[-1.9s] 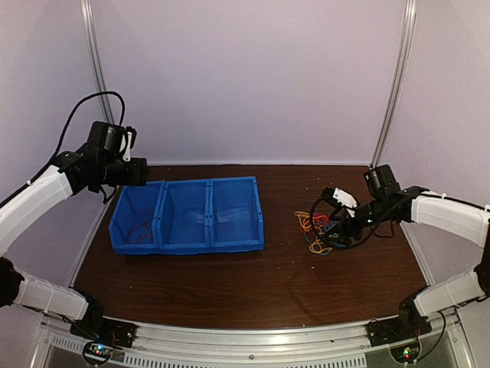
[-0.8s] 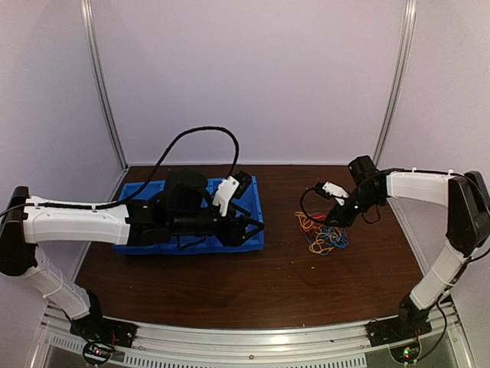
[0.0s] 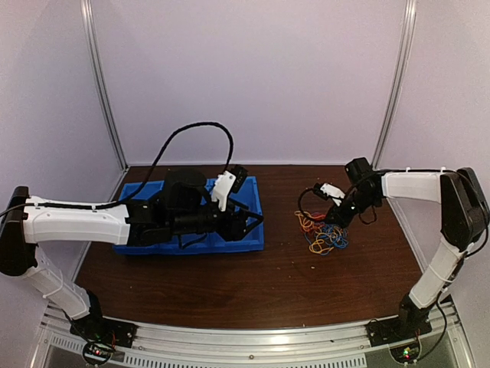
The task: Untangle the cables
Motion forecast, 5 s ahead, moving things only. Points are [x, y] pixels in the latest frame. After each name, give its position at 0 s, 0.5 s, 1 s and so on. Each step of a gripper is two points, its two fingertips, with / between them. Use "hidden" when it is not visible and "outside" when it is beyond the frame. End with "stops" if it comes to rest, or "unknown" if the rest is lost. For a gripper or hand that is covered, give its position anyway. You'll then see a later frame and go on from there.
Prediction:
red cable: [317, 224] [315, 230] [310, 244] [316, 216] [330, 139] [334, 134] [319, 170] [320, 194] [316, 195] [320, 192] [323, 189]
red cable: [312, 225] [299, 241] [279, 271] [281, 275] [279, 278] [276, 280] stops
blue cable: [329, 238] [314, 252] [301, 271] [303, 274] [302, 277] [300, 277] [298, 273] stops
yellow cable: [315, 233] [312, 246] [317, 266] [320, 272] [322, 273] [319, 272] [315, 270] stops
robot's left gripper: [247, 209]/[262, 219] [263, 209]/[277, 221] [298, 229]/[311, 246] [321, 237]/[324, 241] [316, 254]/[318, 256] [311, 256]/[315, 262] [305, 230]/[315, 245] [291, 234]/[302, 249] [305, 237]/[315, 251] [308, 247]/[313, 254] [311, 242]/[316, 248]
robot's right gripper: [326, 221]/[326, 221] [325, 209]/[325, 209] [322, 232]/[322, 232] [326, 204]/[326, 204] [348, 120]/[348, 120] [363, 69]/[363, 68] [343, 144]/[343, 143] [338, 167]/[338, 167] [338, 168]/[338, 168] [342, 166]/[342, 165] [344, 163]/[344, 163]

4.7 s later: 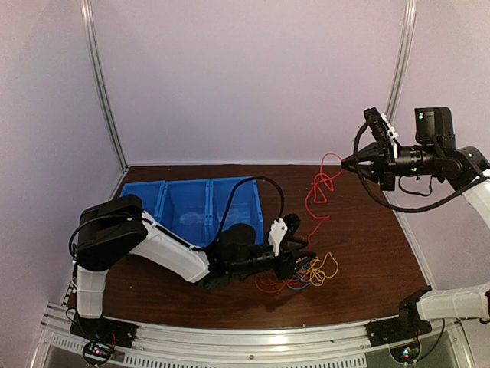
red cable: [322, 192] [324, 187] [326, 171] [302, 175] [236, 184] [162, 188] [142, 195] [143, 221] [143, 209] [144, 219] [146, 222]
robot's left gripper: [308, 244]/[315, 255] [313, 240]/[314, 241] [290, 262]/[290, 263] [241, 235]/[241, 236] [177, 185]/[178, 185] [132, 152]/[132, 152] [120, 160]/[120, 160] [125, 175]/[125, 175] [122, 158]/[122, 158] [146, 199]/[146, 199] [151, 212]/[159, 213]
robot's right gripper: [343, 164]/[343, 164] [345, 162]/[345, 162] [353, 133]/[353, 133] [341, 155]/[341, 155] [266, 170]/[266, 170] [178, 188]/[178, 188] [151, 189]/[154, 184] [181, 212]/[188, 191] [267, 204]/[269, 176] [323, 208]/[333, 187] [323, 212]/[333, 191]

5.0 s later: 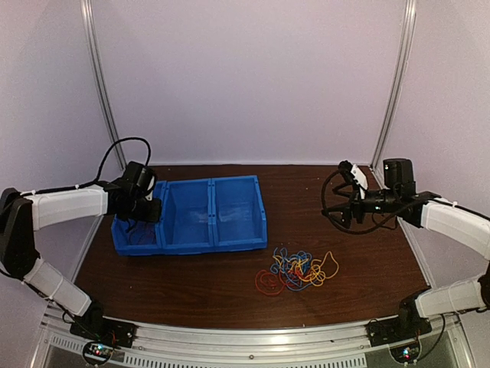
red cable: [276, 281] [276, 281] [276, 281] [276, 281] [276, 281] [276, 281] [275, 281] [271, 276] [251, 240] [199, 216] [190, 227]
blue cable: [292, 268] [292, 268] [292, 268] [292, 268] [292, 268] [292, 268] [292, 268] [289, 266] [279, 259] [218, 266] [193, 270]
yellow cable: [310, 269] [310, 269] [310, 269] [310, 269] [310, 269] [310, 269] [310, 269] [306, 267] [286, 257] [220, 270] [189, 277]
robot's left gripper: [151, 212]/[158, 213] [142, 196]/[156, 196] [183, 177]/[195, 184] [236, 251]/[244, 262] [252, 273]/[260, 281] [259, 273]/[263, 277] [260, 274]/[260, 274] [256, 274]/[256, 275] [228, 217]/[228, 217] [173, 169]/[173, 169] [185, 193]/[185, 194]
robot's right gripper: [323, 212]/[333, 191] [323, 214]/[333, 191] [319, 231]/[322, 208] [303, 274]/[298, 251] [303, 282]/[295, 258] [297, 286]/[289, 264] [291, 292]/[282, 274] [288, 293]/[281, 281] [286, 283]/[283, 277] [284, 282]/[282, 276] [270, 265]/[265, 247]

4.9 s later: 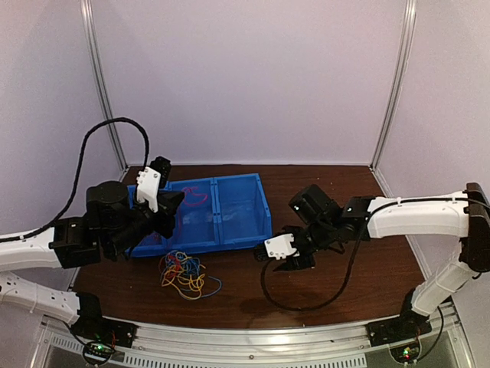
red cable: [181, 228] [255, 217] [287, 224] [256, 246] [233, 247] [215, 230] [153, 142] [128, 122] [115, 117] [156, 132] [177, 147]
blue cable: [188, 271] [225, 268] [264, 273] [266, 273] [258, 273] [254, 272] [256, 272] [260, 273] [264, 271] stops
yellow cable: [185, 278] [221, 273] [253, 274] [253, 277] [244, 277] [240, 272] [244, 273] [247, 273] [252, 272] [257, 269] [257, 269]
robot's left gripper: [182, 194]/[182, 194] [254, 185]/[255, 185] [283, 172]/[283, 173] [232, 214]/[232, 214] [202, 204]/[203, 204] [175, 170]/[175, 170] [89, 39]/[89, 39] outside outside [127, 48]/[128, 48] [126, 61]/[126, 61]
robot's right gripper: [275, 270]/[270, 253] [302, 220]/[303, 204] [321, 218]/[322, 197] [287, 283]/[279, 262] [262, 297]/[253, 279] [255, 291]/[253, 285] [258, 293]/[256, 287] [261, 294]/[257, 283] [273, 287]/[268, 271] [282, 255]/[273, 230] [317, 229]/[323, 205]

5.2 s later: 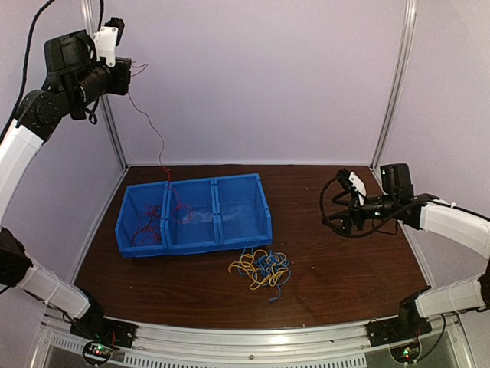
red cable: [161, 152] [143, 120] [133, 166] [139, 198] [142, 212] [144, 223] [144, 227] [144, 228] hidden hidden [144, 228]
robot's left gripper: [127, 65]/[127, 65] [109, 38]/[110, 38] [106, 70]/[106, 70] [122, 136]/[123, 136] [132, 174]/[132, 174] [142, 202]/[142, 202] [141, 212]/[146, 213] [132, 184]/[148, 186] [174, 186]/[183, 193] [213, 252]/[221, 263] [222, 253]/[229, 264]
robot's right gripper: [322, 221]/[332, 200] [322, 221]/[330, 199] [321, 224]/[328, 202] [322, 227]/[328, 204] [321, 232]/[326, 210] [321, 233]/[327, 211] [322, 236]/[327, 213] [322, 236]/[327, 213] [317, 227]/[318, 209] [286, 265]/[280, 244] [275, 267]/[271, 255]

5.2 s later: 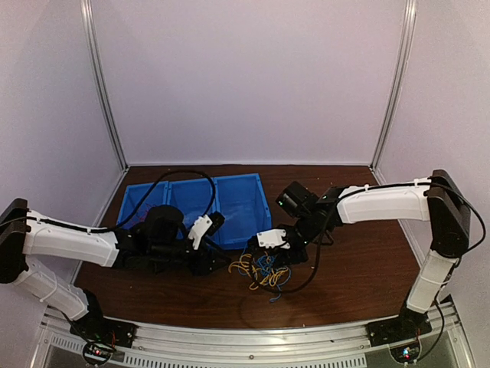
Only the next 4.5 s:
blue cable: [267, 270] [267, 270] [267, 270] [268, 270] [270, 266] [277, 263] [285, 213] [286, 190] [286, 219] [290, 224]
yellow cable: [257, 269] [257, 269] [258, 269] [259, 270] [260, 272] [268, 273] [278, 240] [275, 230] [283, 254] [286, 265]
robot's left gripper: [223, 251]/[230, 262] [225, 252]/[232, 262] [228, 255]/[235, 266] [230, 251]/[239, 263] [249, 239]/[260, 254] [282, 253]/[284, 256] [284, 253]/[286, 255] [272, 263]/[275, 267] [262, 241]/[271, 255] [296, 221]/[305, 231]
robot's right gripper: [274, 267]/[271, 256] [273, 265]/[271, 252] [281, 258]/[281, 247] [281, 258]/[281, 258] [277, 238]/[277, 238] [274, 231]/[274, 231] [283, 146]/[283, 146] [299, 121]/[299, 121] [300, 155]/[300, 155] [298, 162]/[298, 162]

